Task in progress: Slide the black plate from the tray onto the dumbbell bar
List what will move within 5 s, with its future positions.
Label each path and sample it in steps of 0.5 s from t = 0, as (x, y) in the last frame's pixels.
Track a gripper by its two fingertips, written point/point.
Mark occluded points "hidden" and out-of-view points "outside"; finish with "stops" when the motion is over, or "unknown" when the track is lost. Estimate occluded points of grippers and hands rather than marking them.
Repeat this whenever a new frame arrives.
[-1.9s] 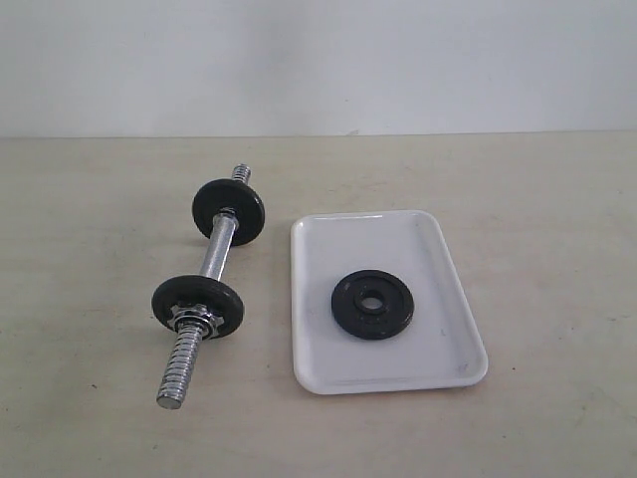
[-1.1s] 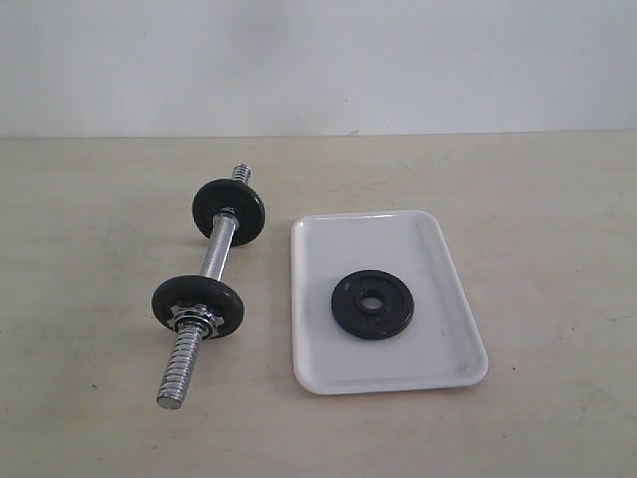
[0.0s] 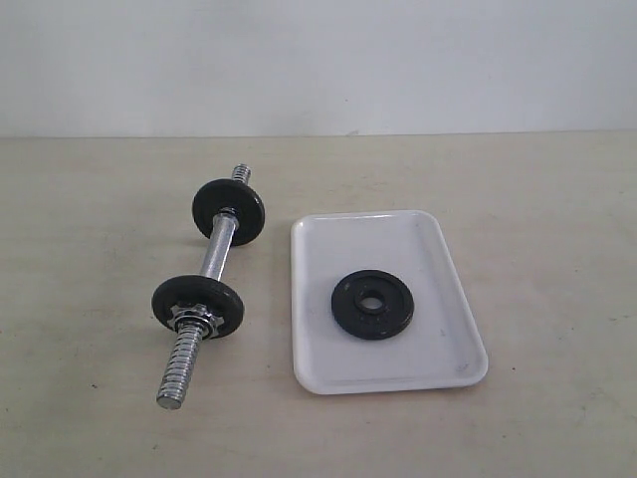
robot's left gripper: outside outside outside outside outside outside outside outside (36, 105)/(40, 106) outside (67, 235)/(71, 236)

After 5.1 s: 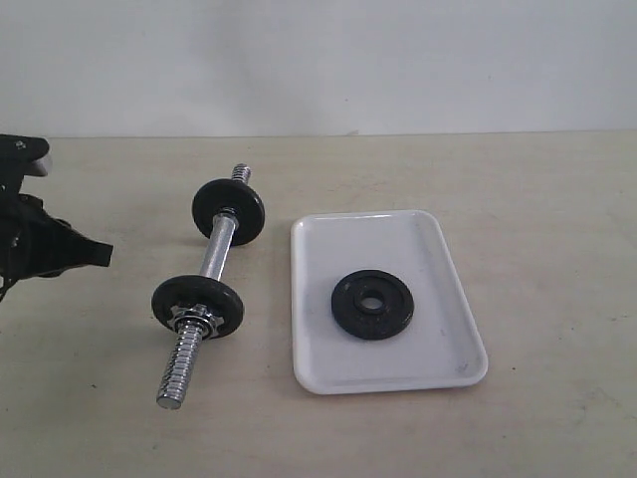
robot's left gripper: (81, 254)/(84, 254) (86, 251)/(89, 253) (151, 143)/(155, 145) (188, 173)/(211, 179) (182, 185)/(263, 188) (178, 221)/(258, 219) (183, 241)/(260, 241) (186, 231)/(263, 233) (185, 233)/(262, 235) (186, 246)/(262, 251) (187, 246)/(262, 251)

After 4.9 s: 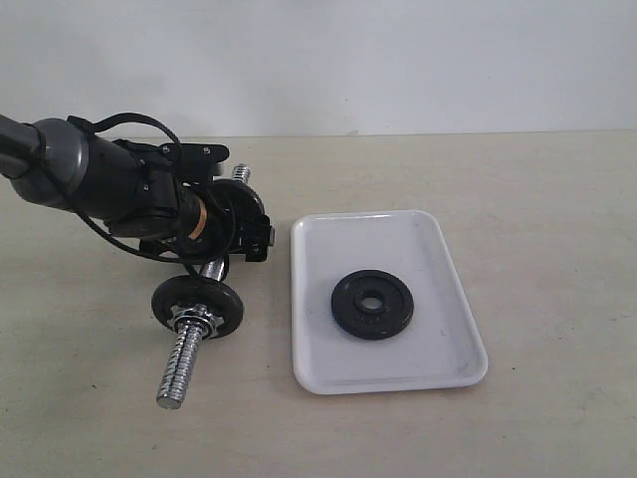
chrome dumbbell bar with black plates: (207, 271) (195, 268) (190, 266) (186, 264) (183, 262) (180, 259) (178, 260) (169, 270) (163, 286) (179, 276) (175, 280)
robot's left gripper: (187, 246)/(263, 250) (213, 245)/(254, 246) (212, 244)/(251, 246) (211, 241)/(249, 250) (217, 237)/(241, 256) (220, 239)/(234, 253) (217, 241)/(230, 255) (224, 254)/(235, 269) (210, 269)/(220, 285) (226, 258)/(235, 274) (225, 265)/(233, 282)

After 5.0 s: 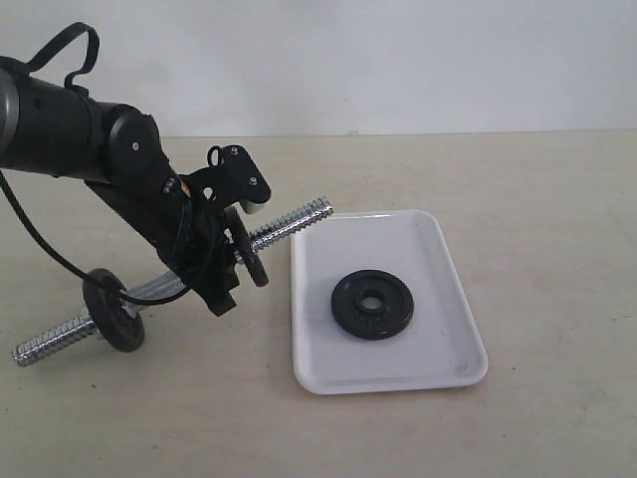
chrome dumbbell bar with black plates: (175, 280) (212, 279) (211, 282) (211, 282) (211, 282) (211, 282) (211, 282) (211, 282) (199, 278) (171, 269) (159, 266)
robot's left gripper: (225, 265)/(233, 282) (259, 266)/(266, 284) (259, 269)/(265, 286) (259, 269)/(265, 287) (259, 269)/(265, 286) (259, 269)/(265, 286) (259, 269)/(265, 286) (259, 269)/(265, 286) (249, 262)/(256, 280) (209, 244)/(217, 259) (209, 245)/(217, 260)
robot's right gripper: outside (635, 176)/(635, 176) (575, 207)/(575, 207) (427, 194)/(458, 178) (327, 223)/(413, 195) (360, 289)/(449, 258) (325, 299)/(410, 267) (350, 318)/(429, 278) (340, 306)/(417, 267) (333, 299)/(408, 261) (327, 309)/(399, 273)

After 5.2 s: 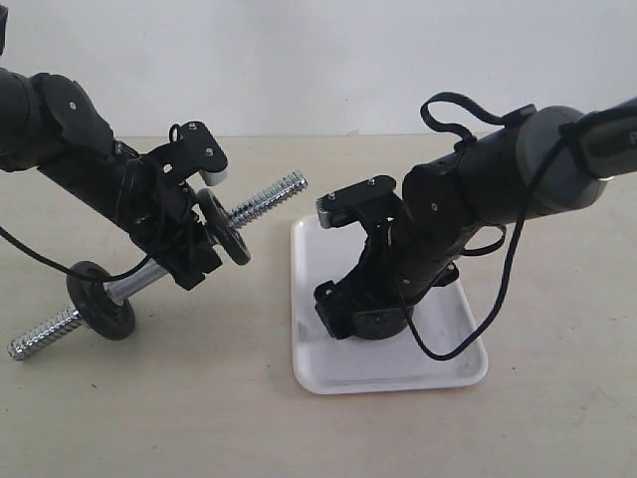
black weight plate: (372, 305) (372, 305) (372, 305) (372, 305) (372, 305) (372, 305) (372, 305) (372, 305) (377, 308) (384, 314) (392, 320)
robot's right gripper: (335, 327)/(408, 290) (336, 329)/(409, 292) (333, 324)/(406, 287) (328, 325)/(400, 289) (338, 337)/(410, 300) (339, 336)/(411, 298) (335, 332)/(408, 295) (340, 329)/(403, 297) (341, 329)/(404, 298) (355, 342)/(419, 308) (356, 336)/(421, 302)

